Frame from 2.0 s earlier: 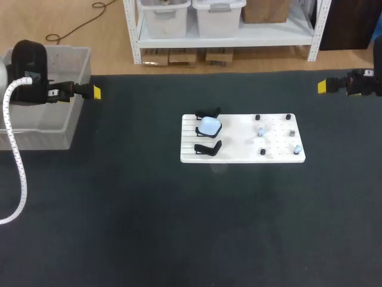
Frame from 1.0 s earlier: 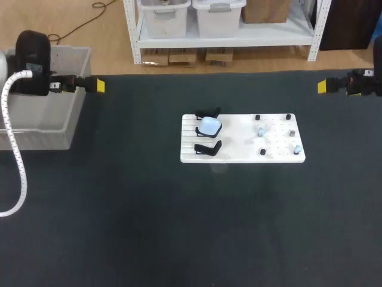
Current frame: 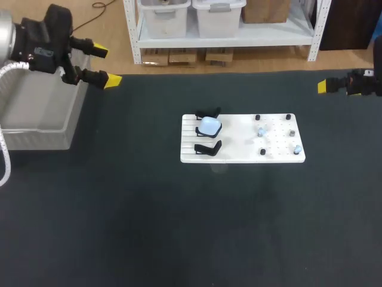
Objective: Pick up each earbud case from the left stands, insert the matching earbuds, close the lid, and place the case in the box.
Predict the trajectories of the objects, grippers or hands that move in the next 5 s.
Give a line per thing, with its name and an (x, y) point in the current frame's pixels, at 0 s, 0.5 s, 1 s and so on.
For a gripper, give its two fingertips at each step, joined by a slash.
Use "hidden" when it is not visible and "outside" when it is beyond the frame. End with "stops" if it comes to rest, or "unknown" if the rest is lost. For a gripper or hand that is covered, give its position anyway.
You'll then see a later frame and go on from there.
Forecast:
robot's left gripper: (108, 54)/(119, 79) (129, 62)/(130, 87) (149, 80)/(147, 103) (169, 96)/(163, 119) (181, 107)/(174, 130) (188, 113)/(183, 136) (199, 117)/(194, 139) (203, 118)/(200, 138) (205, 117)/(203, 135) (206, 120)/(205, 133) (207, 119)/(206, 132)

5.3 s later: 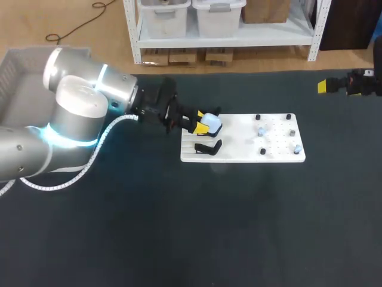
light blue earbud case: (211, 124) (209, 114) (205, 95) (204, 93) (204, 93) (207, 100) (204, 102) (203, 103) stops
robot's left gripper: (208, 122)/(207, 129) (208, 114)/(207, 120) (204, 95)/(203, 101) (203, 93)/(202, 99) (203, 93)/(202, 99) (205, 100)/(205, 107) (202, 102)/(202, 108) (202, 104)/(201, 110) stops
robot's right gripper: (320, 90)/(347, 92) (320, 90)/(347, 92) (320, 90)/(347, 92) (320, 90)/(347, 92) (320, 85)/(347, 87) (305, 98)/(331, 98) (285, 100)/(312, 98) (261, 110)/(291, 107) (244, 114)/(275, 110) (220, 113)/(253, 106) (209, 115)/(241, 110)

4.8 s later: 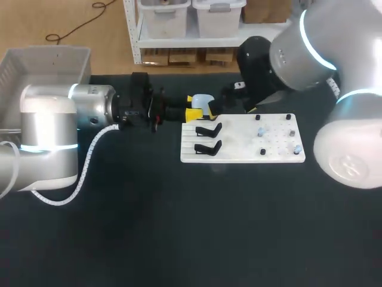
robot's right gripper: (213, 115)/(245, 109) (207, 114)/(240, 109) (206, 112)/(238, 108) (207, 109)/(239, 105) (208, 98)/(240, 95) (223, 90)/(255, 83) (262, 112)/(295, 97) (290, 143)/(324, 128) (292, 152)/(313, 141) (292, 156)/(310, 146) (295, 154)/(309, 146)

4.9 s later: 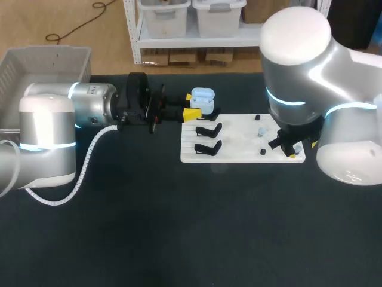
light blue earbud: (298, 149) (298, 149) (298, 149) (299, 149) (300, 149) (300, 145) (284, 126) (252, 108) (241, 102) (236, 99) (229, 99)
robot's left gripper: (202, 103)/(201, 110) (202, 103)/(201, 110) (202, 103)/(201, 110) (202, 103)/(201, 110) (202, 103)/(201, 110) (202, 103)/(201, 110) (202, 103)/(201, 111) (202, 106)/(201, 114) (203, 108)/(202, 115) (203, 108)/(203, 115) (206, 109)/(206, 116)
robot's right gripper: (294, 154)/(309, 146) (296, 154)/(309, 147) (297, 154)/(307, 148) (297, 153)/(306, 148) (299, 153)/(304, 149) (299, 149)/(305, 146) (280, 129)/(288, 127) (247, 110)/(255, 107) (231, 101)/(238, 99) (233, 103)/(241, 100) (229, 101)/(237, 100)

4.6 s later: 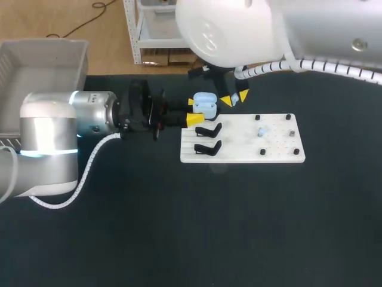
light blue earbud: (235, 99) (228, 99) (221, 100) (220, 100) (217, 100) (213, 101) (213, 103) (214, 105) (215, 106) stops
gray plastic box: (36, 94) (33, 93) (29, 92) stops
robot's right gripper: (233, 103)/(241, 100) (225, 98)/(233, 98) (220, 101)/(228, 101) (218, 101)/(226, 101) (217, 103)/(225, 103) (213, 104)/(220, 104) (213, 105)/(220, 105) (215, 106)/(221, 107) (215, 109)/(222, 109) (211, 108)/(222, 109) (211, 97)/(231, 97)

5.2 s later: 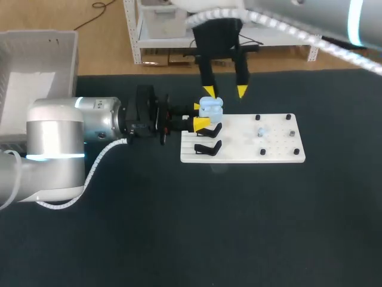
light blue earbud case: (211, 110) (211, 110) (210, 110) (201, 116) (195, 119) (195, 115) (195, 97) (198, 90) (195, 96) (191, 102) (188, 105)
light blue earbud: (216, 109) (216, 109) (215, 109) (206, 115) (201, 118) (200, 114) (200, 96) (204, 90) (200, 96) (196, 101) (193, 104)
gray plastic box: (27, 91) (27, 91) (27, 91) (20, 89) (16, 87) (16, 88) (19, 92) (26, 97) stops
robot's left gripper: (209, 112)/(209, 120) (209, 112)/(209, 120) (209, 112)/(209, 119) (198, 118)/(197, 125) (194, 121)/(194, 128) (194, 119)/(194, 127) (194, 100)/(194, 109) (198, 87)/(197, 95) (194, 99)/(194, 107) (189, 103)/(189, 111) (187, 108)/(187, 115)
robot's right gripper: (218, 97)/(241, 97) (253, 100)/(274, 101) (264, 99)/(282, 104) (263, 109)/(279, 116) (264, 121)/(279, 127) (260, 122)/(275, 127) (258, 125)/(274, 131) (260, 130)/(275, 137) stops

